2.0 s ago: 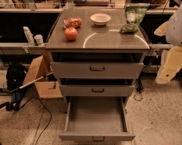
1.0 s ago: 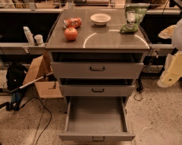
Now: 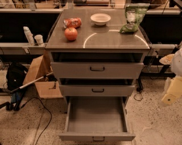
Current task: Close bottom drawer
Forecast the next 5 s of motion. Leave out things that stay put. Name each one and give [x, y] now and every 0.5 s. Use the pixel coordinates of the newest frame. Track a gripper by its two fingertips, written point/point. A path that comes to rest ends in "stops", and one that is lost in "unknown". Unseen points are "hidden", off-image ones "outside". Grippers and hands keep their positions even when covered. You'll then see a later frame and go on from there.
robot gripper with yellow fingers: [161, 104]/[160, 61] [157, 112]/[160, 71] [153, 118]/[157, 78] [152, 122]/[153, 84] [150, 125]/[151, 88] [148, 128]/[150, 91] [147, 132]/[150, 96] [145, 136]/[151, 102] [143, 140]/[150, 108] [142, 141]/[148, 113] [140, 139]/[143, 120]

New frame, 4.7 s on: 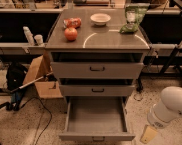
robot gripper with yellow fingers: [141, 142]/[147, 115] [139, 138]/[141, 122] [136, 134]/[135, 130] [135, 133]/[133, 130] [134, 132]/[133, 129] [135, 132]/[133, 129] [135, 135]/[134, 133] [135, 138]/[133, 135] [134, 140]/[132, 137] [131, 141]/[130, 138] [129, 140]/[128, 137]

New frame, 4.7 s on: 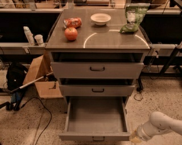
robot gripper with yellow fingers: [131, 140]/[129, 138] [129, 140]/[127, 137] [128, 140]/[126, 138] [127, 141]/[126, 139] [127, 142]/[126, 139] [127, 143]/[125, 141] [126, 144]/[125, 142] [126, 144]/[124, 142] [125, 143]/[123, 140] [123, 138]/[122, 135] [123, 136]/[121, 134]

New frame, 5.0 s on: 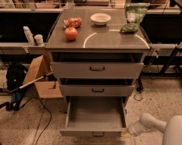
gray drawer with black handle: [97, 115] [97, 113] [97, 112] [97, 109] [97, 109] [96, 106] [96, 103] [96, 100] [96, 99] stops
robot gripper with yellow fingers: [123, 136]/[121, 134] [122, 134]/[121, 132] [121, 132]/[120, 130] [120, 129]/[119, 126] [120, 128]/[119, 126] [119, 124]/[117, 122] [117, 119]/[116, 117] [116, 116]/[115, 114] [116, 114]/[115, 112] [116, 114]/[114, 112] [115, 116]/[115, 111]

